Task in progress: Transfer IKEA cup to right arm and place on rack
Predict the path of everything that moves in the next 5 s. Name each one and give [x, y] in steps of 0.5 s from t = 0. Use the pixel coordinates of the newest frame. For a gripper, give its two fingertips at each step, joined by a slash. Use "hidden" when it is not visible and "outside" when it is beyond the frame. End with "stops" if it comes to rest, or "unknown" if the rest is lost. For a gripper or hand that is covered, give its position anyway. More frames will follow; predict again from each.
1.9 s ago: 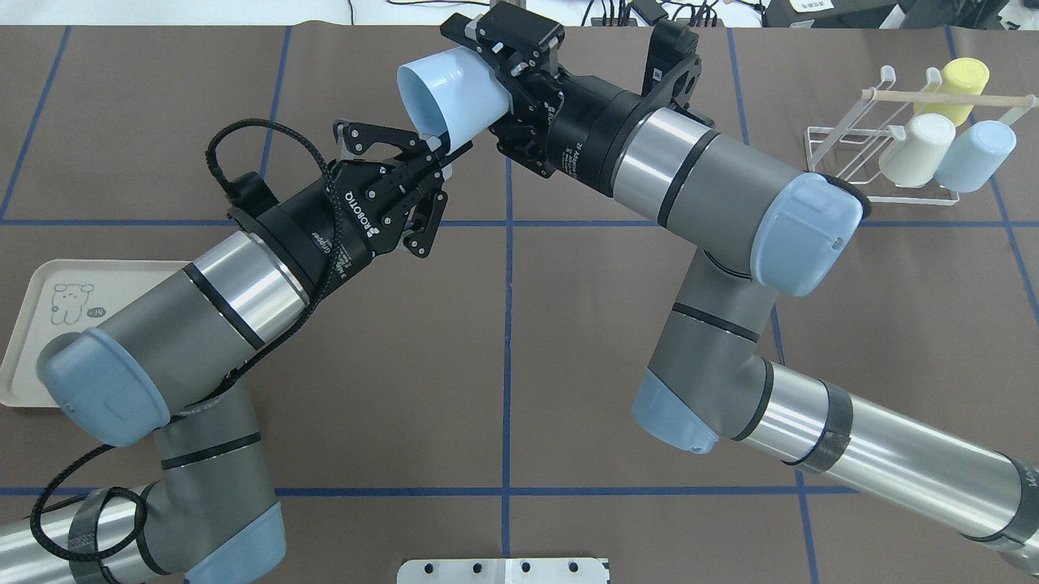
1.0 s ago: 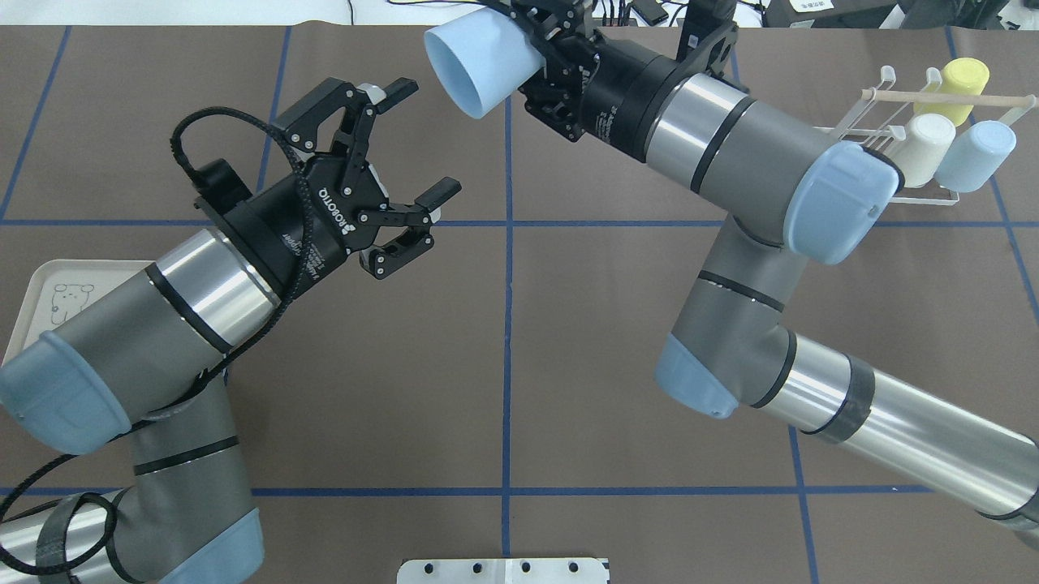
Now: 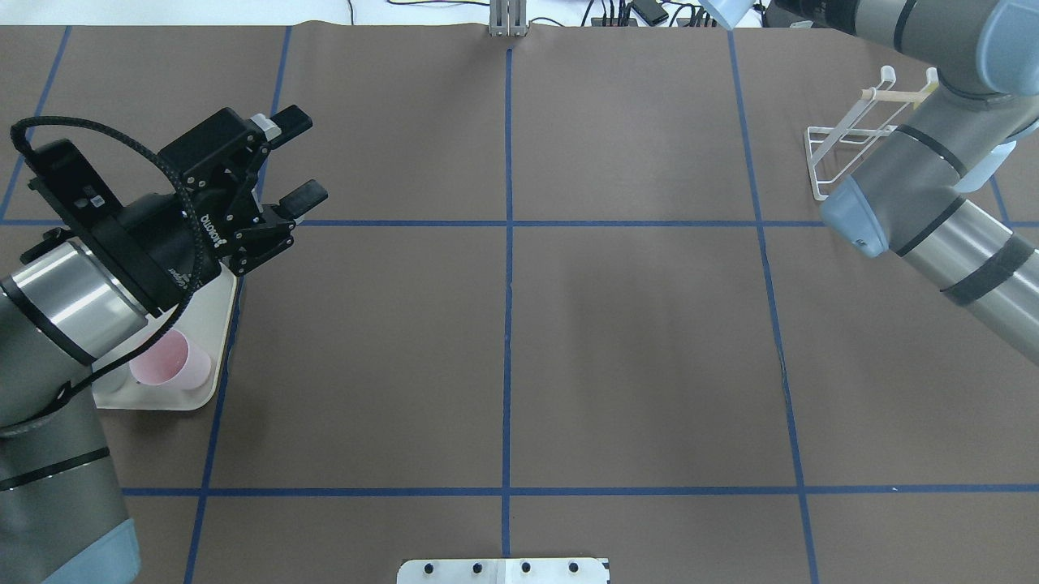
light blue cup: [727, 3] [819, 8] [895, 12] [938, 22] [940, 42] [932, 58] [929, 70] [948, 66] [930, 81] [918, 89] [917, 89]
robot's left gripper: [320, 182]/[305, 116] [261, 169]/[278, 112] [209, 186]/[248, 144] [199, 192]/[239, 151] [200, 193]/[239, 153] [202, 198]/[242, 158] [205, 199]/[245, 159] [210, 199]/[250, 159] [211, 199]/[250, 158] [198, 206]/[241, 169] [76, 221]/[136, 209]
robot's right gripper: outside outside outside outside [913, 21]/[959, 13] [902, 42]/[947, 34] [899, 54]/[943, 46] [921, 50]/[966, 43] [924, 45]/[979, 37] [918, 32]/[982, 21] [930, 11]/[989, 2]

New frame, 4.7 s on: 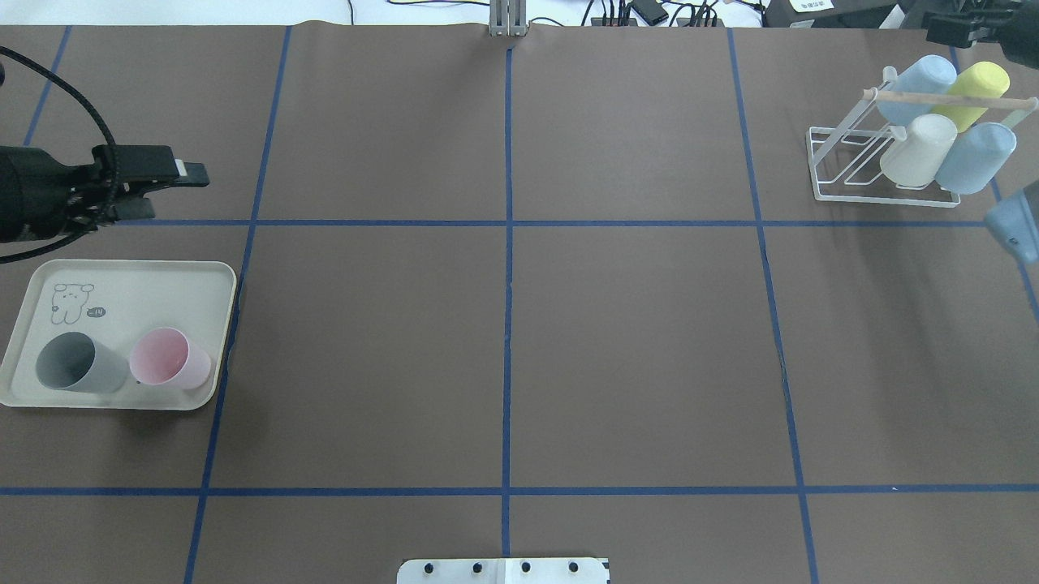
grey cup: [81, 363] [81, 363] [81, 363] [81, 363] [81, 363] [81, 363] [71, 369] [37, 280] [72, 140] [164, 48] [236, 12]
robot's left gripper: [151, 207]/[201, 179] [25, 242]/[89, 244] outside/[42, 301] outside/[39, 320] [6, 339]/[65, 354] [26, 360]/[74, 372] [44, 367]/[47, 367] outside [22, 143]/[24, 142] [146, 70]/[148, 68] [231, 35]/[231, 32]
robot's right gripper: [926, 19]/[989, 9] [916, 11]/[970, 7] [883, 6]/[929, 13] [872, 3]/[916, 14] [864, 6]/[907, 17] [858, 7]/[902, 18] [856, 3]/[899, 13] outside/[884, 8] outside/[800, 26] outside/[703, 26] outside/[565, 46]

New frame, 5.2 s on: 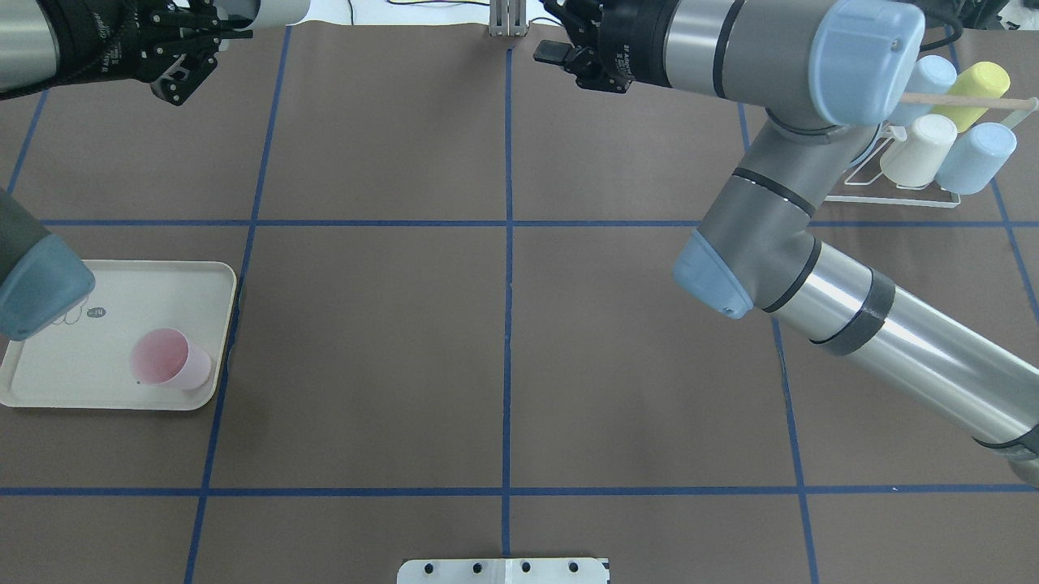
grey cup: [260, 0] [292, 5] [324, 10] [374, 21] [409, 42] [428, 57] [439, 67] [442, 71] [448, 65] [471, 45] [519, 33]
robot's left gripper: [249, 27]/[249, 24] [291, 15]/[290, 12] [324, 32]/[323, 29] [384, 63]/[382, 61] [420, 90]/[419, 87] [438, 97]/[436, 95] [451, 113]/[449, 111] [452, 115]/[451, 113] [455, 119]/[448, 108] [462, 155]/[416, 78] [450, 161]/[398, 73]
robot's right gripper: outside/[537, 50] outside/[500, 53] outside/[491, 55] outside/[472, 70] [451, 4]/[463, 84] [448, 8]/[462, 87] [446, 8]/[460, 87] [445, 14]/[458, 88] [439, 21]/[449, 79] [445, 15]/[455, 73] outside/[527, 27]

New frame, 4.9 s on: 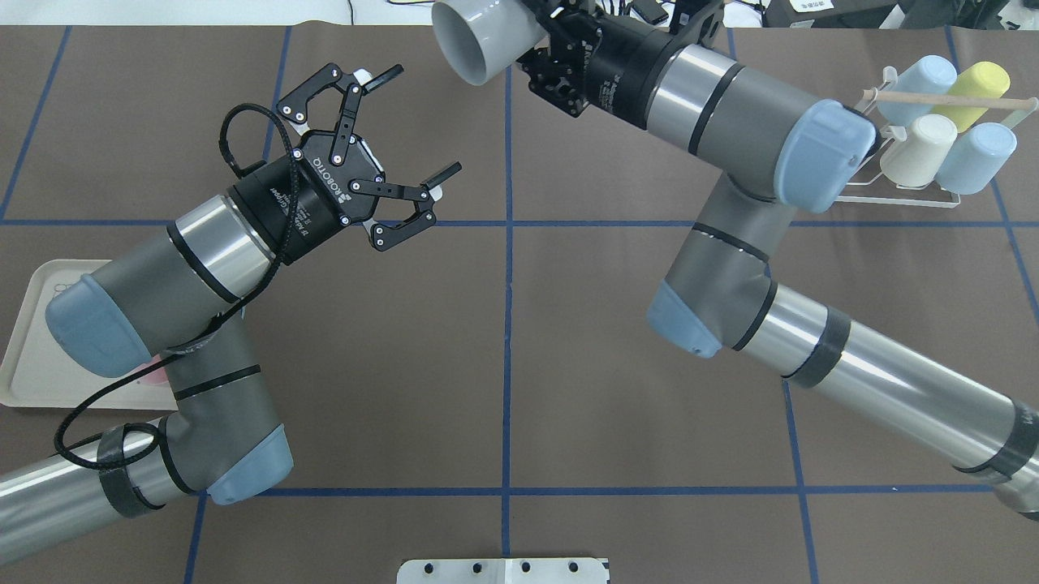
grey cup: [489, 31] [605, 38] [721, 45] [818, 60] [879, 83] [917, 95] [920, 106] [912, 111] [911, 114] [905, 118] [901, 125]
robot's left gripper: [456, 160]/[403, 73] [401, 188]/[354, 101] [353, 220]/[340, 144] [277, 251]/[302, 201] [204, 260]/[239, 220] stops
robot's right gripper: outside/[497, 39] outside/[622, 11] outside/[732, 28] [801, 34]/[835, 46] [859, 62]/[902, 63] [892, 77]/[938, 74] [894, 87]/[941, 83] [886, 93]/[933, 88] [884, 97]/[932, 89] [878, 103]/[925, 95] [873, 110]/[919, 102]

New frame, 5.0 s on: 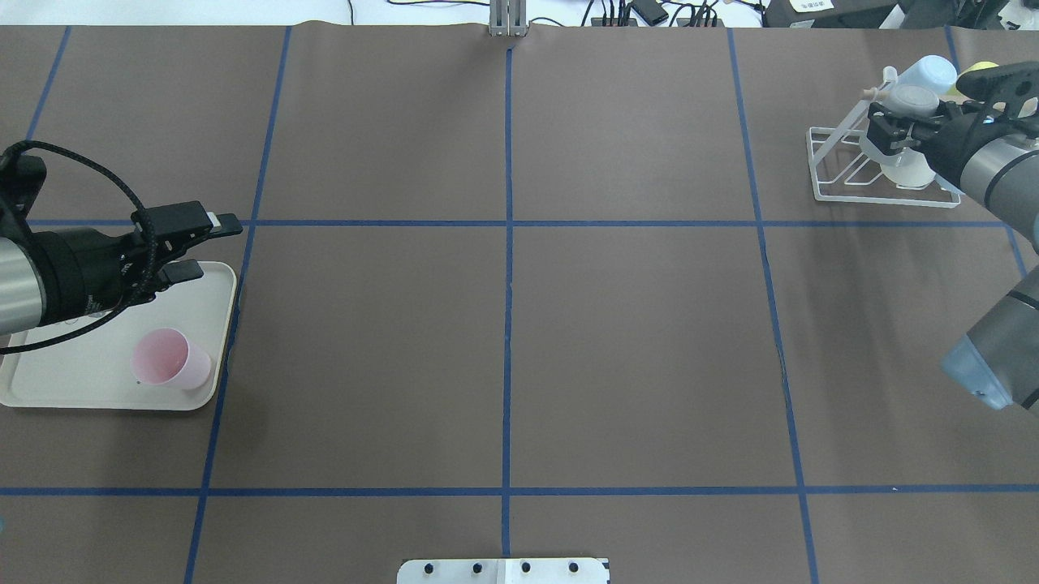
grey cup: [901, 125] [901, 125] [903, 129] [904, 130] [882, 150] stops
robot's left gripper: [202, 264]/[237, 224] [203, 264]/[238, 224] [203, 264]/[238, 224] [202, 264]/[238, 224] [202, 264]/[237, 224] [162, 275]/[205, 245] [66, 284]/[127, 274] [78, 316]/[141, 316] [104, 348]/[162, 350] [120, 363]/[166, 366] [132, 365]/[160, 367]
robot's right gripper: [873, 110]/[919, 102] [873, 111]/[920, 103] [877, 113]/[923, 106] [878, 114]/[924, 106] [873, 119]/[937, 108] [863, 114]/[926, 102] [843, 108]/[906, 95] [796, 103]/[854, 96] [760, 83]/[816, 87] [747, 71]/[803, 78] [745, 69]/[801, 76]

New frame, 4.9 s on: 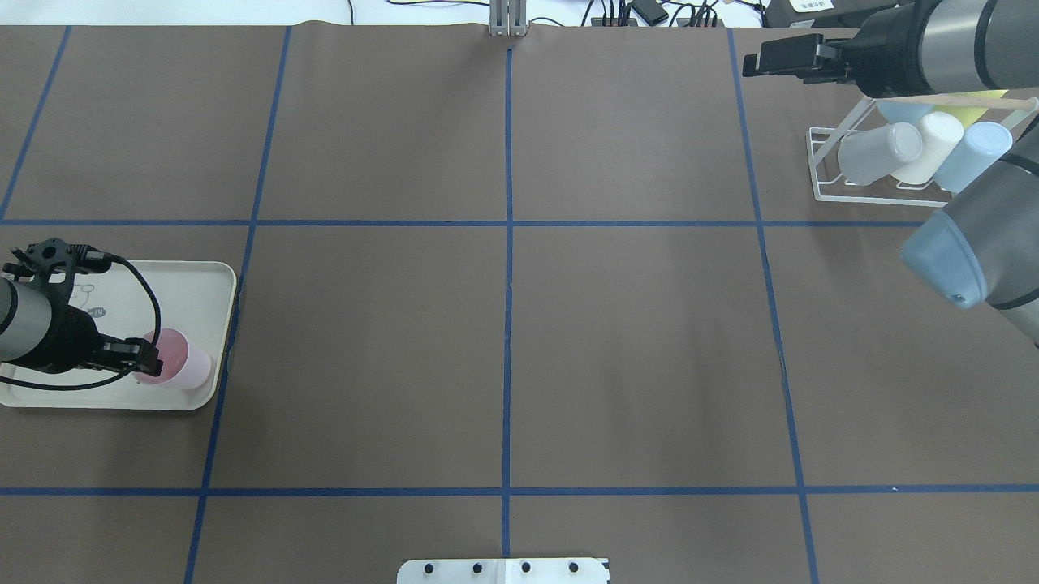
pink cup: [170, 360] [167, 362] [175, 308] [192, 203] [250, 119] [313, 75] [337, 38] [370, 49] [413, 74] [446, 93] [464, 100]
robot's left gripper: [129, 366]/[161, 367] [146, 364]/[150, 364] [119, 334]/[121, 334] [142, 220]/[144, 219] [229, 140]/[231, 139] [311, 112]/[311, 109] [341, 78]/[340, 75] [368, 98]/[367, 95] [425, 115]/[424, 112] [461, 134]/[460, 132] [475, 138]/[474, 136]
robot's right gripper: [745, 70]/[801, 77] [745, 69]/[801, 76] [741, 67]/[797, 74] [695, 58]/[749, 79] [614, 36]/[666, 76] [562, 23]/[600, 82] outside/[535, 63] [483, 5]/[499, 80] [470, 18]/[487, 91] [464, 31]/[482, 102] [460, 35]/[478, 105]

